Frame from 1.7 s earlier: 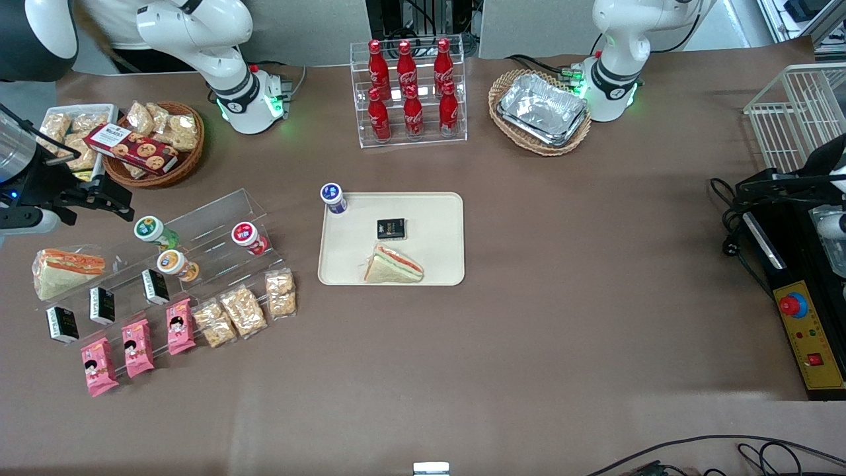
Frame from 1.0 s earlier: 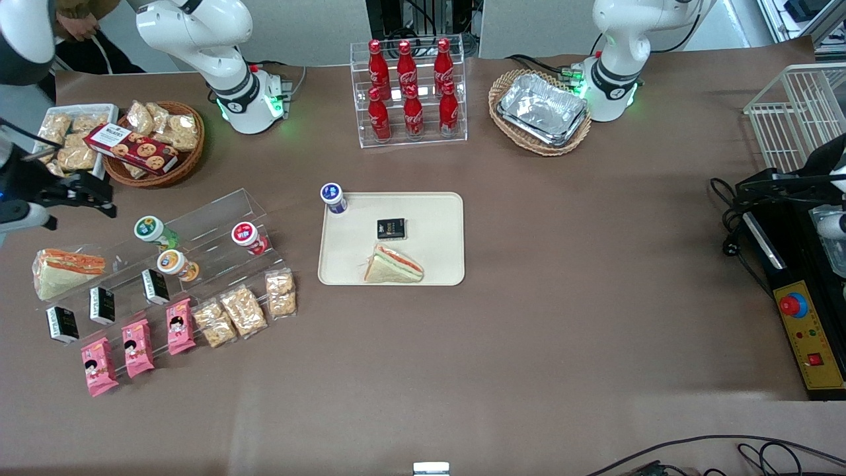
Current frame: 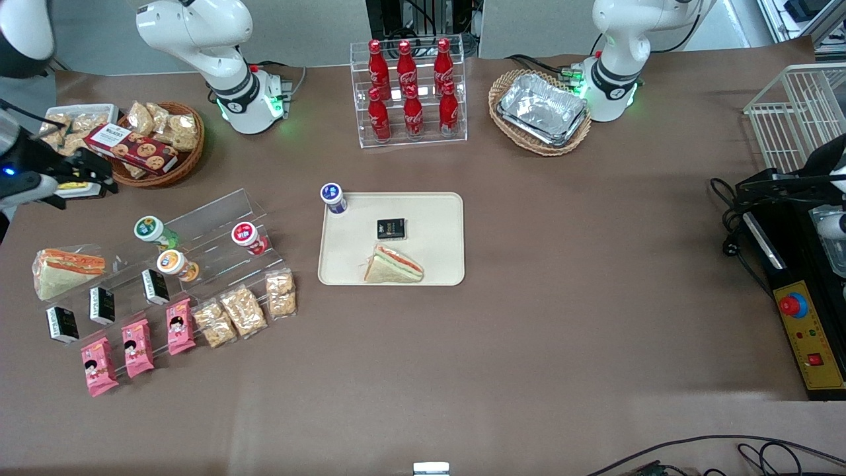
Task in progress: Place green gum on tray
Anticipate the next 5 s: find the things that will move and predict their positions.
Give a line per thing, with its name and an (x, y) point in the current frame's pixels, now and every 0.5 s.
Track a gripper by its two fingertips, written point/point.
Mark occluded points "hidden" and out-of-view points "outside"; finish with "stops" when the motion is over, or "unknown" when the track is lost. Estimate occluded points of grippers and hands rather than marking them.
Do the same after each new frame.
green gum bottle: (155, 233) (155, 233) (155, 233) (155, 233) (154, 233) (150, 230) (135, 216) (120, 202) (146, 185) (236, 163) (299, 179)
gripper: (68, 205)/(116, 190) (105, 221)/(147, 208) (119, 229)/(159, 218) (130, 233)/(169, 223) (132, 235)/(168, 227) (141, 236)/(164, 230) (118, 227)/(143, 221) (73, 198)/(102, 189) (134, 180)/(164, 176) (226, 154)/(254, 156) (283, 171)/(308, 175)

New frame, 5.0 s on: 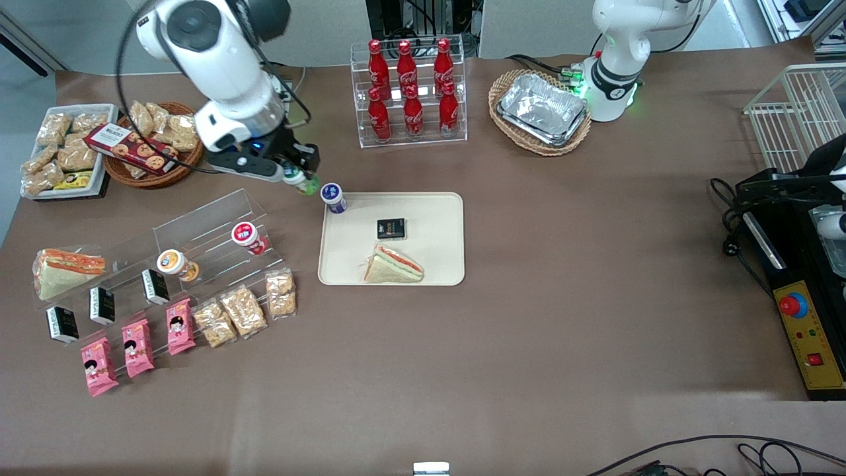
green gum bottle: (301, 180) (327, 194) (341, 206) (347, 212) stops
gripper: (285, 171)/(310, 176) (317, 185)/(338, 191) (331, 203)/(350, 209) (336, 205)/(354, 212) (339, 209)/(357, 215) (338, 208)/(359, 216) (333, 205)/(362, 217) (327, 203)/(357, 218) (320, 184)/(355, 198) (267, 170)/(314, 174) (165, 211)/(215, 206)

